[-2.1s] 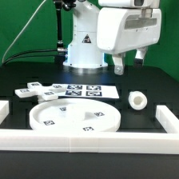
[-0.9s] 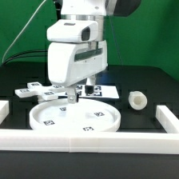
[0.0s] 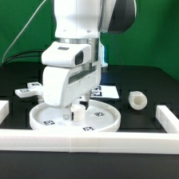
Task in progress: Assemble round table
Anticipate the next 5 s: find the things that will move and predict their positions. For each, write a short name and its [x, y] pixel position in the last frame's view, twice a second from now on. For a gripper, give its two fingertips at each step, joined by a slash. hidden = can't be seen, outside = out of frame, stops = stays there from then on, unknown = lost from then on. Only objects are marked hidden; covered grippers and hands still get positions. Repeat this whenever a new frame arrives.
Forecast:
white round tabletop: [75, 117] [75, 118] [79, 118] [99, 121] [111, 122] [118, 122] stops
gripper: [69, 120]/[82, 110] [71, 119]/[79, 113] [73, 120]/[81, 113] [96, 123]/[102, 116] [109, 123]/[114, 116] [116, 123]/[121, 116] [114, 125]/[121, 114] [105, 109]/[120, 101] [114, 99]/[131, 93] [113, 99]/[134, 93] [130, 96]/[157, 95]

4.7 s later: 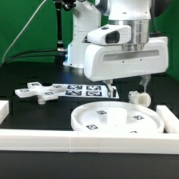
white cylindrical table leg: [140, 99] [140, 99] [140, 99] [140, 99] [140, 99] [141, 99] [141, 93] [142, 83] [141, 73] [142, 71] [139, 73]
gripper: [117, 97]/[142, 93] [132, 96]/[159, 94] [132, 92]/[158, 92] [130, 93]/[155, 93] [129, 99]/[154, 99] [131, 102]/[152, 101] [134, 101]/[149, 100] [133, 79]/[150, 77] [134, 79]/[151, 77] [134, 71]/[152, 69] [127, 75]/[145, 73]

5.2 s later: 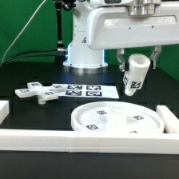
white cylindrical table leg: [136, 74] [124, 83] [122, 86] [121, 91] [119, 96] [116, 96] [118, 96] stops
gripper: [128, 71]/[147, 69] [117, 75]/[136, 74] [113, 79]/[132, 78] [112, 84]/[131, 84] [111, 89]/[130, 89] [106, 87]/[136, 87] [106, 74]/[136, 74] [104, 78]/[135, 78] [105, 84]/[135, 81] [105, 85]/[135, 82] [108, 85]/[126, 83]

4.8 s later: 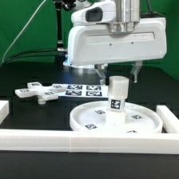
gripper: [109, 85]/[128, 83] [109, 85]/[126, 83] [108, 84]/[127, 84] [109, 83]/[124, 85] [113, 83]/[122, 86] [114, 84]/[130, 88] [112, 87]/[139, 89] [109, 87]/[140, 86] [109, 89]/[137, 85] [114, 90]/[132, 84] [120, 92]/[125, 85]

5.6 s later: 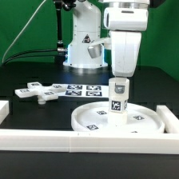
gripper: [120, 93]/[118, 86] [118, 91]/[121, 87] [114, 91]/[125, 88] [110, 90]/[128, 89] [109, 89]/[128, 89] [111, 89]/[127, 91] [113, 88]/[127, 91] [107, 88]/[136, 91] [108, 89]/[138, 88] [110, 91]/[136, 87] [115, 92]/[129, 85]

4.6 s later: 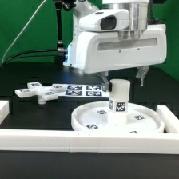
gripper: [110, 91]/[135, 86] [115, 92]/[128, 85] [121, 93]/[122, 85] [123, 93]/[115, 86] [120, 92]/[114, 87] [118, 92]/[116, 87] [112, 91]/[121, 87] [110, 90]/[124, 87] [110, 89]/[129, 89] [111, 89]/[130, 90] [114, 88]/[131, 91]

